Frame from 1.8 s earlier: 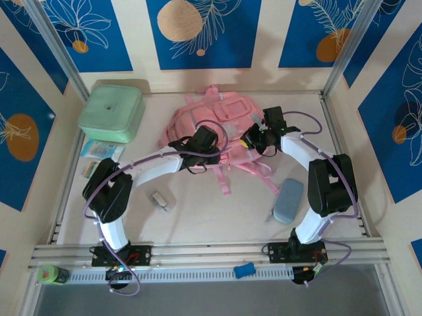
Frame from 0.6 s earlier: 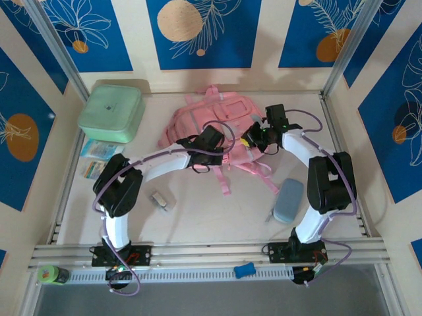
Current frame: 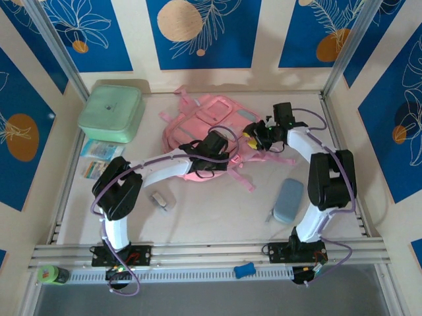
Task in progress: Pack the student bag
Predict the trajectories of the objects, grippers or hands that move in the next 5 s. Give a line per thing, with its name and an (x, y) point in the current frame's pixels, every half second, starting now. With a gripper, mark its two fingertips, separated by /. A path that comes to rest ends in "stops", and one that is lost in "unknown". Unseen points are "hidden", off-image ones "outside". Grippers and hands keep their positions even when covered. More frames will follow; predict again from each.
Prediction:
pink backpack: (212, 137) (212, 137) (218, 135) (220, 134) (220, 134) (220, 133) (220, 128) (218, 127) (217, 127) stops
robot's left gripper: (223, 162)/(223, 162) (224, 162)/(224, 162) (208, 165)/(208, 165) (206, 163)/(206, 163) (205, 162)/(206, 162) (203, 161)/(204, 161) (219, 159)/(219, 159) (208, 166)/(212, 166) (221, 154)/(230, 154) (218, 151)/(229, 150) (221, 152)/(223, 152)
robot's right gripper: (243, 135)/(248, 142) (225, 146)/(230, 152) (239, 141)/(239, 142) (235, 142)/(242, 152) (218, 148)/(224, 157) (222, 153)/(222, 153) (239, 138)/(239, 138) (244, 133)/(244, 133) (239, 137)/(239, 137) (235, 138)/(235, 138) (235, 138)/(235, 138)

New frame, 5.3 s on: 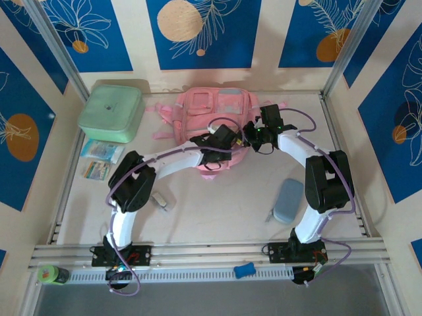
pink backpack: (215, 126) (212, 131) (210, 133) (212, 133) (215, 134) (217, 135) (220, 137) (224, 138) (224, 136) (223, 136) (218, 135)
robot's left gripper: (221, 152)/(222, 152) (209, 159)/(209, 159) (213, 157)/(214, 157) (214, 154)/(215, 154) (200, 158)/(200, 158) (208, 160)/(208, 160) (207, 163)/(207, 163) (192, 151)/(192, 151) (191, 144)/(191, 144) (179, 144)/(183, 144) (175, 159)/(188, 158)
robot's right gripper: (236, 139)/(236, 139) (246, 131)/(246, 131) (224, 143)/(230, 153) (224, 140)/(225, 143) (235, 139)/(236, 140) (228, 135)/(235, 146) (226, 141)/(227, 143) (235, 138)/(236, 139) (235, 136)/(236, 137) (232, 135)/(238, 141) (251, 153)/(270, 166)

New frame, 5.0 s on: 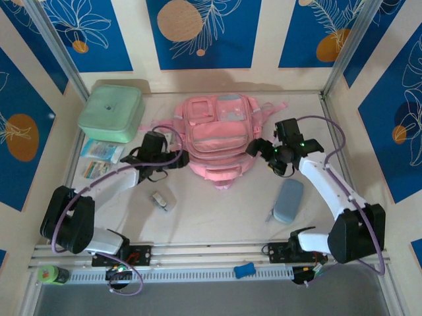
blue pencil case: (288, 201) (288, 201) (279, 192) (278, 188) (277, 186) (275, 188) (276, 188) (270, 176) (269, 177) (268, 176) (262, 166)
robot's left gripper: (174, 158)/(187, 157) (199, 177)/(215, 179) (200, 178)/(218, 180) (197, 178)/(217, 181) (194, 178)/(215, 181) (193, 178)/(214, 181) (190, 173)/(211, 178) (191, 147)/(211, 161) (212, 138)/(224, 155) (219, 141)/(222, 146) (219, 132)/(219, 132)
robot's right gripper: (250, 153)/(270, 165) (282, 183)/(301, 200) (265, 188)/(285, 202) (265, 191)/(285, 206) (262, 188)/(280, 201) (262, 189)/(281, 203) (262, 193)/(281, 204) (257, 184)/(275, 192) (256, 185)/(274, 193) (255, 184)/(274, 193) (252, 176)/(271, 182)

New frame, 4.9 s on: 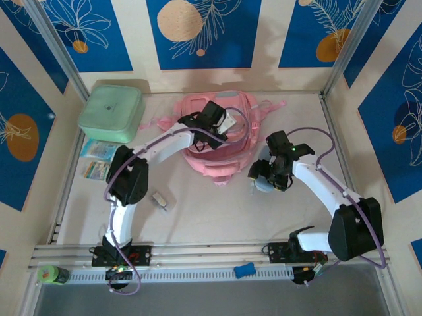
pink backpack: (218, 132) (216, 145) (217, 146) (217, 147) (217, 147) (217, 147) (218, 147) stops
blue pencil case: (266, 169) (245, 153) (236, 154) (226, 153) hidden (222, 145) hidden hidden hidden hidden hidden
robot's left gripper: (219, 137)/(219, 137) (220, 132)/(220, 132) (220, 134)/(220, 134) (222, 134)/(223, 134) (223, 133)/(224, 133) (223, 133)/(223, 133) (204, 146)/(216, 146) (173, 161)/(187, 154) (182, 157)/(191, 150) (190, 162)/(196, 156) (199, 156)/(199, 156)
robot's right gripper: (254, 178)/(273, 186) (234, 164)/(252, 168) (231, 155)/(247, 164) (226, 158)/(235, 163) (220, 148)/(225, 152) (236, 148)/(246, 158) (243, 163)/(255, 171) (224, 178)/(238, 183) (224, 177)/(238, 183) (225, 177)/(239, 183) (232, 170)/(245, 177)

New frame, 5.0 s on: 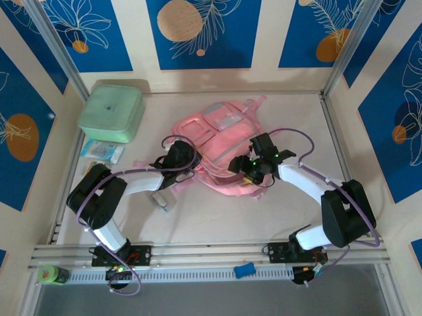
pink backpack: (221, 146) (215, 139) (216, 139) (217, 139) (218, 139) (219, 140) (219, 140) (219, 139) (219, 139) (222, 140) (228, 142)
robot's left gripper: (199, 156)/(199, 156) (204, 155)/(204, 155) (207, 155)/(207, 155) (210, 156)/(210, 155) (210, 155)/(211, 155) (211, 155)/(211, 155) (211, 155)/(211, 155) (211, 155)/(211, 155) (209, 152)/(209, 152) (204, 145)/(204, 144) (194, 150)/(200, 145)
robot's right gripper: (232, 170)/(245, 177) (242, 144)/(259, 153) (235, 170)/(251, 173) (222, 173)/(229, 175) (221, 168)/(227, 171) (226, 169)/(228, 170) (229, 170)/(233, 171) (227, 170)/(232, 171) (232, 169)/(232, 169) (235, 171)/(236, 171) (222, 174)/(222, 174)

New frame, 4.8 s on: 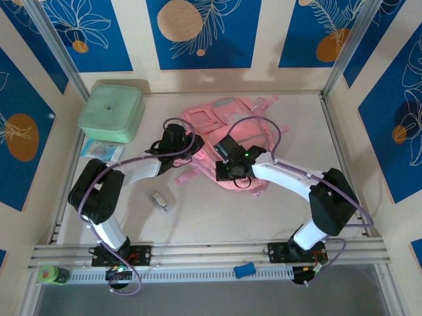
robot's left gripper: (201, 142)/(203, 141) (200, 160)/(205, 154) (211, 161)/(213, 158) (207, 158)/(207, 157) (196, 149)/(196, 148) (195, 162)/(201, 155) (202, 165)/(206, 160) (203, 162)/(203, 162) (203, 162)/(203, 162) (191, 151)/(191, 151) (181, 141)/(186, 137)
robot's right gripper: (223, 174)/(224, 174) (222, 174)/(222, 174) (222, 174)/(222, 174) (230, 174)/(231, 174) (224, 172)/(224, 172) (224, 172)/(224, 172) (224, 172)/(224, 172) (222, 174)/(224, 173) (223, 172)/(223, 172) (238, 168)/(238, 168) (220, 173)/(220, 173)

